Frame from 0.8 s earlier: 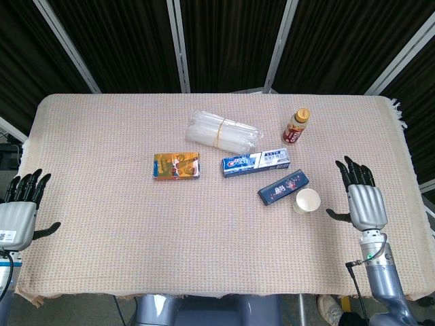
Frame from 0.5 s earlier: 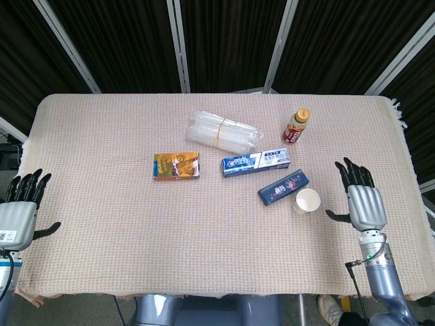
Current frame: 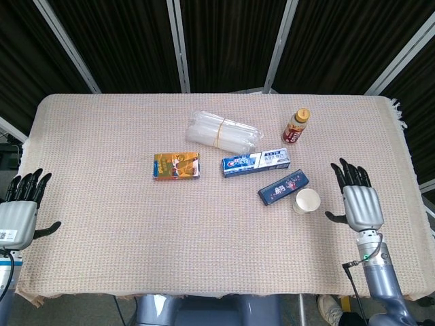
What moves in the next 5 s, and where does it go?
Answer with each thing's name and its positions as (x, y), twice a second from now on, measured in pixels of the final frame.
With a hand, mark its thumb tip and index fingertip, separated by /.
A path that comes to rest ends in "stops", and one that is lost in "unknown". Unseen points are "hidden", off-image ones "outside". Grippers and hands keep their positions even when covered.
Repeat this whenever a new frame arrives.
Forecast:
white paper cup: (307, 202) (307, 202) (307, 202) (305, 204) (302, 207) (292, 218) (300, 219) (318, 212) (325, 205) (325, 200) (326, 200)
right robot hand: (326, 213)/(332, 164) (314, 219)/(312, 173) (311, 216)/(309, 179) (306, 216)/(305, 188) (300, 216)/(301, 195) (292, 226)/(294, 207) (302, 227)/(305, 209) (322, 223)/(326, 195) (324, 221)/(327, 187) (317, 218)/(317, 187) (316, 214)/(316, 185)

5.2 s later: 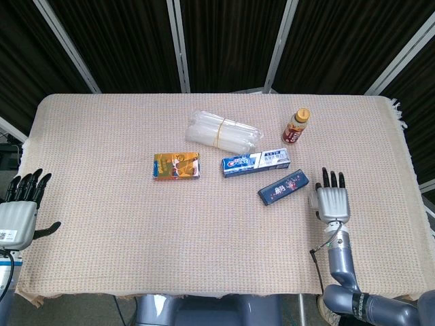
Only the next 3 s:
white paper cup: (326, 200) (328, 200) (311, 193) (316, 192) (325, 198) (331, 200) (332, 203)
right robot hand: (317, 213)/(317, 185) (317, 210)/(318, 185) (302, 201)/(309, 184) (307, 196)/(319, 181) (317, 202)/(331, 188) (323, 201)/(341, 184) (317, 194)/(344, 161)

